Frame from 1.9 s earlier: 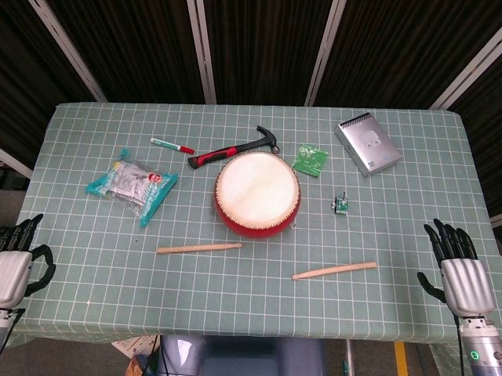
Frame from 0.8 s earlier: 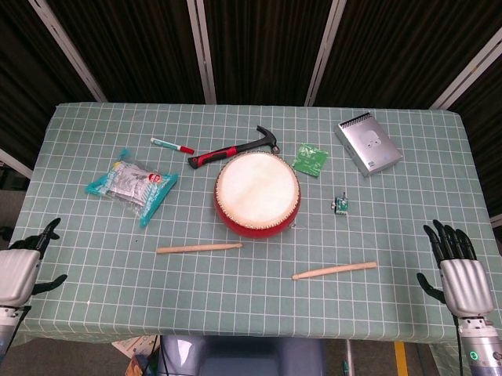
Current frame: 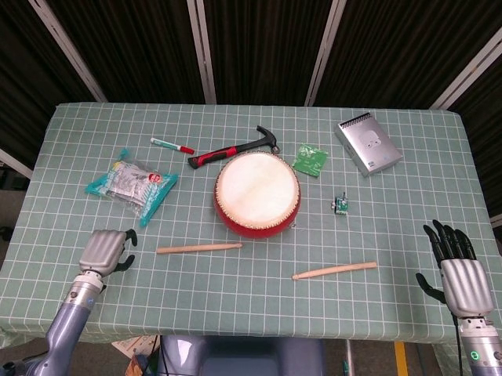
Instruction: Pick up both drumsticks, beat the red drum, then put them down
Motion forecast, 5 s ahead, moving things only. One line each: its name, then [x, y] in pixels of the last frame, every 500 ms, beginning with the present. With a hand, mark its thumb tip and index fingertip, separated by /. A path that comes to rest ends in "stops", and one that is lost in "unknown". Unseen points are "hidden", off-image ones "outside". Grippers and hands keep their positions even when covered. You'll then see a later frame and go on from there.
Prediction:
wooden drumstick: [199, 248] [199, 248] [199, 248] [199, 248] [195, 244] [165, 236] [140, 237] [138, 237] stops
left robot hand: [133, 255]/[135, 245] [162, 252]/[163, 241] [171, 252]/[172, 243] [172, 251]/[173, 244] [165, 247]/[166, 240] [131, 240]/[132, 233] [106, 243]/[106, 235] [104, 242]/[104, 234] stops
right robot hand: [417, 273]/[424, 226] [417, 273]/[424, 225] [417, 274]/[425, 225] [417, 274]/[426, 226] [418, 274]/[426, 226] [417, 274]/[425, 226] [391, 276]/[389, 260] [357, 283]/[355, 269] [347, 277]/[344, 264] [352, 273]/[350, 262] [354, 270]/[353, 261]

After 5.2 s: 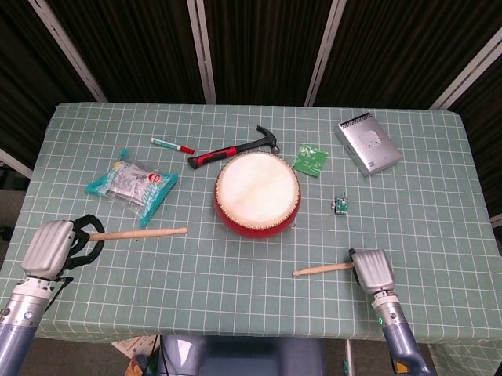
wooden drumstick: [136, 234] [135, 232] [129, 223] [126, 195] [143, 169] [166, 159] [171, 150] [163, 147] [164, 150] [180, 156] [206, 156]
wooden drumstick: [335, 267] [336, 262] [348, 237] [358, 200] [344, 183] [342, 174] [327, 160] [300, 193] [310, 176] [347, 162] [366, 156]
left robot hand: [102, 240]/[102, 233] [101, 239]/[101, 232] [96, 230]/[96, 223] [94, 205]/[93, 198] [112, 179]/[111, 172] [134, 168]/[134, 160] [139, 158]/[139, 151] [130, 156]/[130, 148] [130, 159]/[131, 151] [146, 163]/[146, 155] [172, 162]/[173, 154]
right robot hand: [355, 269]/[353, 261] [358, 264]/[357, 256] [372, 242]/[371, 235] [382, 209]/[382, 201] [366, 192]/[367, 185] [363, 184]/[363, 177] [344, 173]/[345, 165] [318, 201]/[318, 193] [333, 180]/[333, 173] [369, 171]/[370, 163] [386, 166]/[387, 158]

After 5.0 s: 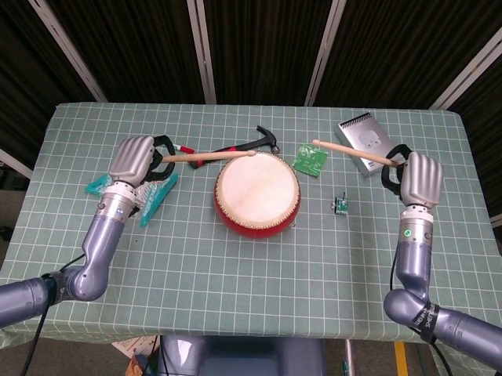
wooden drumstick: [206, 156] [227, 159] [215, 173] [215, 141] [178, 127] [169, 124] [165, 123] [177, 131] [205, 146] [220, 156] [215, 180]
wooden drumstick: [366, 156] [376, 155] [377, 156] [364, 154] [337, 156] [313, 171] [287, 187] [296, 180] [336, 157] [355, 155] [367, 157]
left robot hand: [172, 162]/[173, 154] [192, 161]/[194, 153] [182, 175]/[184, 165] [178, 146]/[179, 138] [143, 135]/[142, 127] [134, 133]/[134, 125] [131, 132]/[130, 124] [143, 138]/[142, 131] [168, 150]/[169, 142] [184, 159]/[185, 151] [182, 181]/[184, 173]
right robot hand: [386, 166]/[387, 158] [398, 165]/[399, 157] [400, 167]/[402, 159] [389, 166]/[390, 158] [361, 168]/[363, 160] [336, 177]/[336, 169] [312, 187]/[310, 179] [323, 181]/[322, 171] [361, 166]/[363, 157] [380, 164]/[382, 155] [391, 167]/[393, 158]

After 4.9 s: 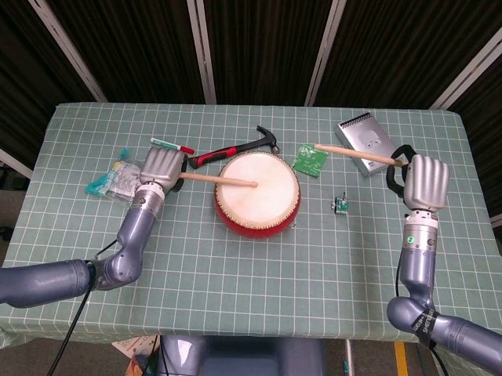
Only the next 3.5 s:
wooden drumstick: [215, 179] [215, 185] [188, 183] [166, 225] [167, 251] [169, 253] [172, 258] [173, 259]
wooden drumstick: [367, 156] [369, 161] [362, 168] [363, 203] [366, 253] [363, 271] [366, 278] [366, 282]
left robot hand: [182, 179]/[184, 171] [182, 190]/[183, 181] [154, 188]/[154, 180] [134, 230]/[135, 223] [135, 254]/[136, 247] [138, 257]/[139, 248] [145, 268]/[147, 245] [136, 266]/[138, 224]
right robot hand: [391, 166]/[393, 157] [394, 168]/[395, 160] [389, 178]/[390, 169] [391, 210]/[391, 202] [393, 258]/[392, 250] [387, 275]/[386, 265] [390, 283]/[388, 264] [389, 282]/[389, 248]

